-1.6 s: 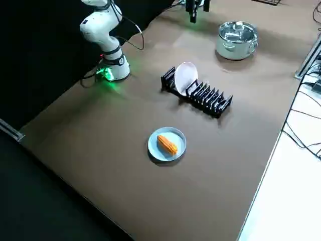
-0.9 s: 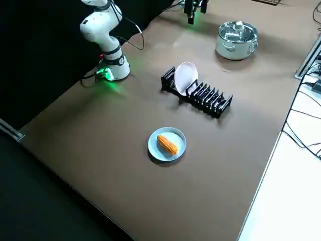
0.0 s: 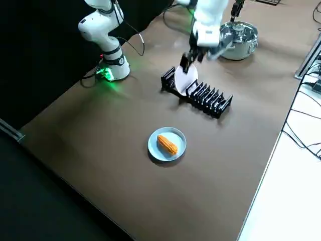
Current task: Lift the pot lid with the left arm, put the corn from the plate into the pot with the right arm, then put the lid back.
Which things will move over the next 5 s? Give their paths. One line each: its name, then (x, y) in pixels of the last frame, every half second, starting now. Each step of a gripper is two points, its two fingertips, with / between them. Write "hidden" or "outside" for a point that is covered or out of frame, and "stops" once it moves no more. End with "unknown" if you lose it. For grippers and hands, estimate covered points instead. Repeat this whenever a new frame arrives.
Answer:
orange corn cob: (167, 145) (167, 145) (167, 145) (167, 145) (167, 145) (169, 142) (174, 134) (192, 91) (211, 49) (227, 24) (234, 25)
glass pot lid with knob: (238, 32) (238, 32) (238, 32) (238, 32) (238, 32) (249, 15) (259, 1) (261, 2) (263, 4) stops
left gripper: (185, 73)/(200, 62) (176, 101)/(188, 91) (167, 128)/(177, 120) (164, 140)/(173, 132) (161, 149)/(172, 142) (165, 146)/(173, 139) (171, 137)/(176, 132) (190, 94)/(195, 89) (209, 51)/(213, 46) (225, 27)/(228, 22) (232, 28)/(235, 23)
right gripper: (232, 22)/(237, 16) (233, 24)/(238, 19) (234, 27)/(239, 21) (236, 28)/(239, 23) (237, 28)/(240, 24) outside outside outside outside outside outside

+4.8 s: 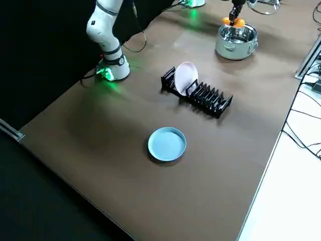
orange corn cob: (234, 22) (235, 28) (237, 34) (237, 38) (237, 40) stops
glass pot lid with knob: (263, 5) (264, 5) (264, 5) (266, 3) (270, 2) (270, 5) (258, 13) (247, 21) (241, 26) (239, 29) (239, 31)
left gripper: (231, 25)/(234, 21) (233, 31)/(236, 27) (235, 37)/(237, 33) (235, 41)/(237, 36) (235, 41)/(239, 36) (236, 41)/(241, 35) outside outside outside outside (199, 26)/(207, 13)

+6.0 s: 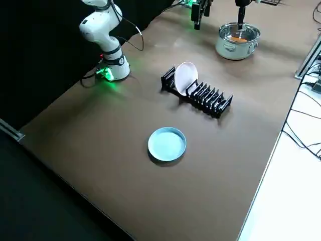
left gripper: (197, 29)/(207, 16) (194, 25)/(204, 12) (191, 21)/(201, 9) (189, 18)/(199, 6) (191, 21)/(201, 8) (193, 23)/(203, 10) (195, 24)/(205, 12) (196, 24)/(205, 11) (195, 23)/(203, 10) (188, 23)/(198, 10) (182, 23)/(193, 11)

